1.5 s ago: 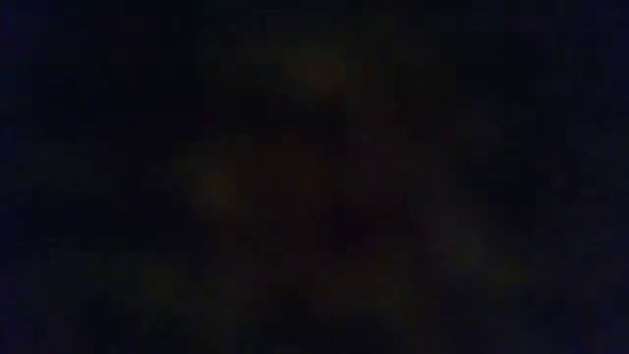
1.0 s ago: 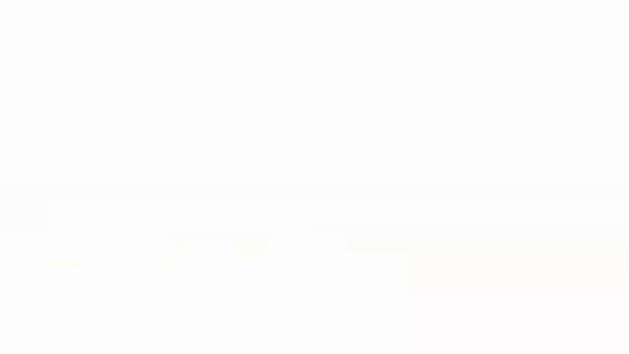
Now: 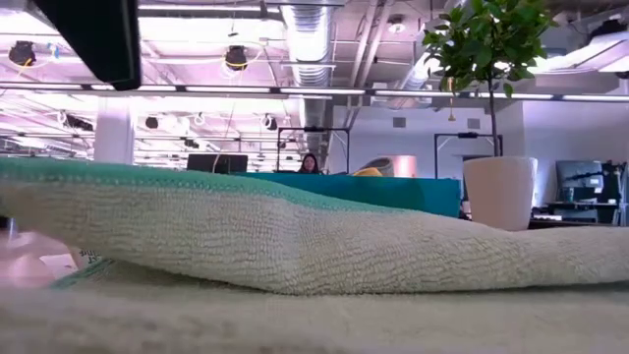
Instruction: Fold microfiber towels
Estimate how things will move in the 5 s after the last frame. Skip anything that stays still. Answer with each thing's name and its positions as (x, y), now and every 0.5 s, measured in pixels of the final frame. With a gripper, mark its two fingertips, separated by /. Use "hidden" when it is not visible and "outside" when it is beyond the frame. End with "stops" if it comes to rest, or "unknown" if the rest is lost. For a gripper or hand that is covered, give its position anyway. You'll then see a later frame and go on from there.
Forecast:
pale green towel with teal trim: (319, 265) (319, 265) (319, 265) (318, 265) (317, 264) (327, 255) (345, 220) (286, 196) (294, 182) (306, 178) (314, 177)
robot's left gripper: (134, 87)/(123, 80) (102, 76)/(71, 61) (99, 73)/(68, 56) (101, 73)/(73, 56) (100, 73)/(72, 57) (66, 68)/(29, 52) (35, 56)/outside outside outside outside outside
robot's right gripper: outside outside outside outside outside outside (397, 35)/(390, 36) outside outside outside outside

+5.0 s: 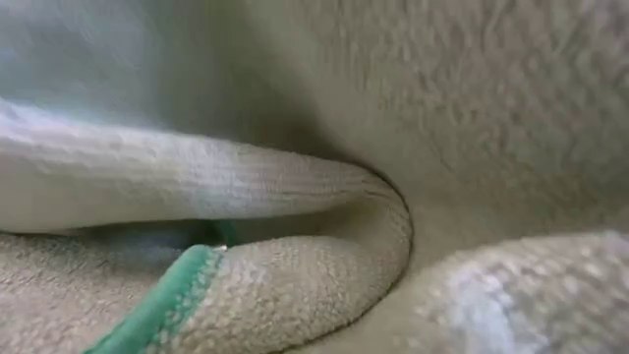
pale green towel with teal trim: (314, 177) (314, 177) (314, 177) (314, 177) (314, 177) (314, 177) (314, 177) (314, 177) (311, 202) (307, 234) (322, 199)
robot's right gripper: outside outside/(181, 63) outside/(230, 26) (373, 103)/(362, 162) (360, 167)/(368, 221) (334, 175)/(350, 227) (319, 223)/(338, 263) (301, 276)/(308, 296) (320, 164)/(320, 167) (344, 141)/(344, 142) (365, 142)/(365, 142)

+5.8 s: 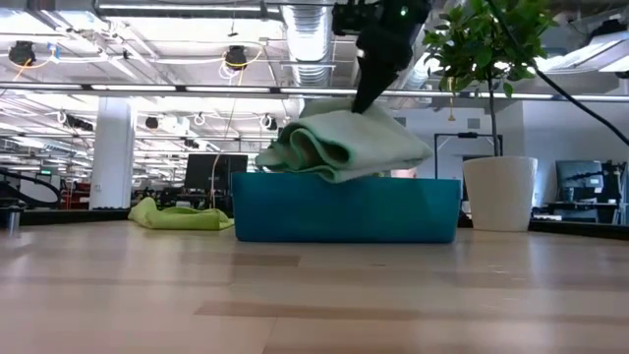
pale green towel with teal trim: (346, 144) (355, 154) (364, 165) stops
robot's left gripper: outside outside outside outside (287, 55)/(289, 53) (295, 62)/(299, 63) (286, 82)/(290, 82) (245, 104)/(248, 104) (220, 180)/(223, 182) (196, 213)/(201, 216) (178, 229)/(183, 231)
robot's right gripper: (357, 111)/(357, 111) (358, 118)/(358, 118) (364, 118)/(364, 118) (409, 51)/(402, 60) (483, 32)/(469, 48) outside/(507, 16) (498, 4)/(487, 17) (491, 16)/(488, 25) (492, 15)/(488, 25) stops

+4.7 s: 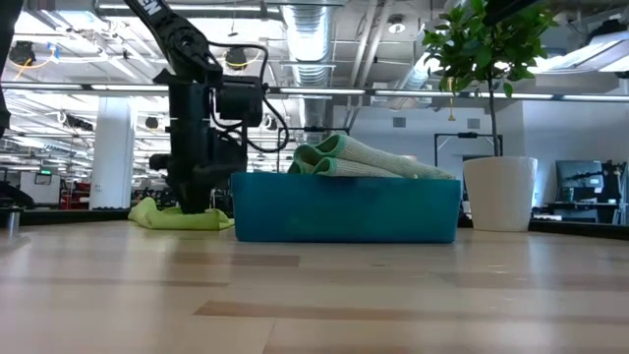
lime green towel: (179, 216) (175, 220) (157, 226) (147, 228) (141, 229) (141, 229) (141, 229) (141, 229) (141, 229) (139, 229) (135, 220)
robot's left gripper: (192, 219)/(197, 222) (173, 233)/(179, 235) (148, 245)/(155, 245) (185, 207)/(190, 194) (194, 181)/(198, 169) (198, 151)/(206, 149) (194, 187)/(201, 189) (201, 204)/(208, 207) (197, 216)/(203, 220) (190, 228)/(193, 231) (195, 177)/(195, 177)
robot's right gripper: (489, 11)/(486, 22) (489, 11)/(486, 22) (488, 12)/(485, 23) (485, 7)/(482, 19) outside/(477, 13) outside/(474, 10) outside/(475, 11) outside/(473, 11) (466, 3)/(468, 18) stops

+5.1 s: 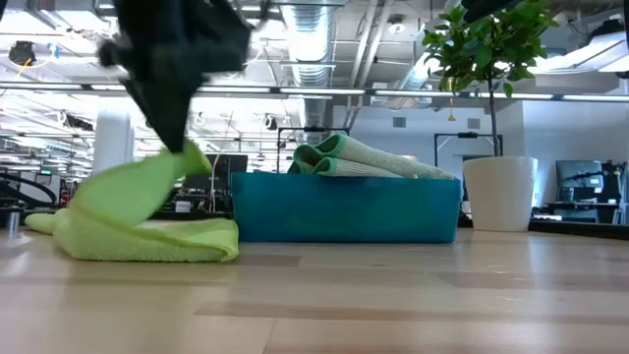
lime green towel: (135, 218) (75, 204) (74, 217) (86, 234) (83, 236) (79, 238) (80, 233) (82, 229) (84, 224) (126, 176) (168, 128)
robot's left gripper: (181, 156)/(181, 156) (30, 114)/(30, 114) outside outside outside outside outside outside outside outside outside
robot's right gripper: (465, 5)/(467, 19) (469, 4)/(465, 17) (444, 6)/(403, 16) (309, 122)/(269, 104) (199, 268)/(189, 223) (200, 281)/(192, 237) (204, 287)/(195, 246) (221, 293)/(217, 261) (231, 274)/(231, 271) (304, 128)/(304, 128) outside

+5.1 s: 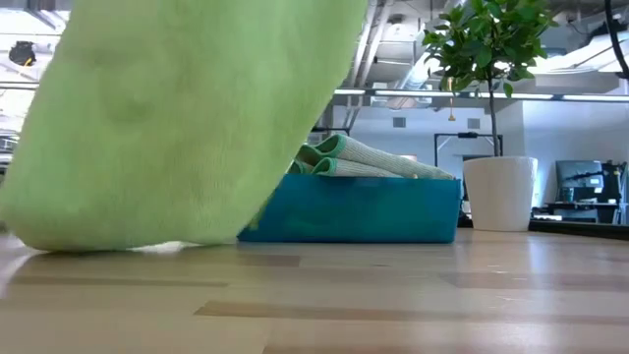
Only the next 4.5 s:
lime green towel: (177, 118) (316, 118) (362, 119) (364, 125) (350, 121) (351, 130) (356, 143) (356, 164) (353, 191) (349, 218)
robot's left gripper: outside outside outside outside outside outside outside outside (163, 53)/(163, 53) (180, 127)/(181, 127)
robot's right gripper: outside outside outside outside (454, 5)/(454, 5) outside outside outside (526, 165)/(525, 165) (518, 172)/(516, 171)

